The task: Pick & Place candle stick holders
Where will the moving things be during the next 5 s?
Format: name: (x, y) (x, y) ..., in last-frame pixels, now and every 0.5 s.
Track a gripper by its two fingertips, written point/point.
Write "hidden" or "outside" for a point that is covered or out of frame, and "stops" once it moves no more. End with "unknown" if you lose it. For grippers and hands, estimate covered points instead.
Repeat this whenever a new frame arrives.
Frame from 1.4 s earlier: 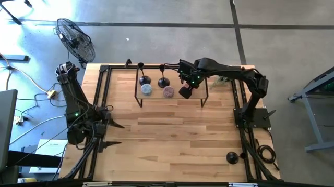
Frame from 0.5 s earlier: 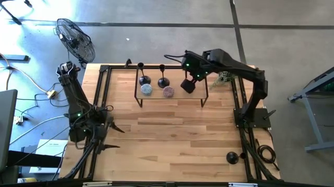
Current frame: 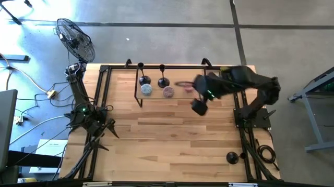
black candlestick holder: (235, 157) (235, 157) (235, 157) (235, 157) (235, 157) (235, 157) (235, 157) (235, 157) (235, 157) (233, 158) (224, 153)
robot's right gripper: (191, 103)/(197, 91) (214, 129)/(223, 121) (229, 142)/(242, 138) (235, 155)/(248, 150) (235, 157)/(249, 153) (238, 157)/(251, 153) (239, 159)/(252, 154) (237, 158)/(250, 153) (238, 157)/(248, 153) (239, 156)/(243, 154) (232, 153)/(236, 150)

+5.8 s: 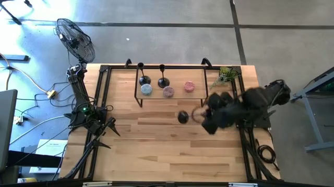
black candlestick holder: (187, 116) (187, 80) (186, 77) (185, 73) (185, 71) (185, 71) (185, 75) (180, 77) stops
robot's left gripper: (120, 137)/(111, 149) (120, 133)/(112, 146) (125, 126)/(118, 139) (129, 124)/(120, 136) (130, 121)/(122, 132) (130, 120)/(122, 130) (130, 120)/(122, 131) (130, 120)/(122, 131) (130, 120)/(122, 131) (133, 120)/(125, 130) (135, 111)/(130, 121)
robot's right gripper: (203, 115)/(206, 111) (201, 78)/(204, 75) (203, 64)/(206, 60) (196, 60)/(199, 57) (195, 64)/(197, 61) (195, 67)/(198, 64) (195, 69)/(198, 66) (193, 68)/(198, 64) (193, 67)/(198, 63) (212, 65)/(216, 60) (206, 94)/(206, 88)

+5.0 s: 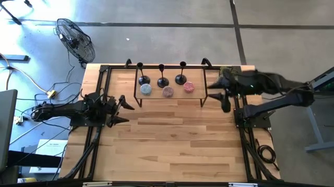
robot's left gripper: (135, 111)/(130, 121) (133, 110)/(128, 121) (133, 107)/(129, 118) (133, 101)/(132, 111) stops
robot's right gripper: (206, 94)/(206, 88) (218, 102)/(217, 96) (212, 107)/(212, 101) (210, 106)/(210, 100) (210, 106)/(210, 101) (210, 106)/(210, 101) (210, 106)/(210, 101) (210, 106)/(210, 101) (210, 105)/(210, 99) (210, 104)/(211, 98) (213, 98)/(212, 94)

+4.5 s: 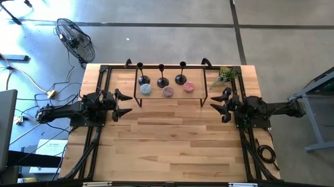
robot's right gripper: (210, 104)/(211, 99) (213, 99)/(212, 94) (214, 97)/(214, 93) (213, 97)/(213, 94) (210, 99)/(210, 99) stops

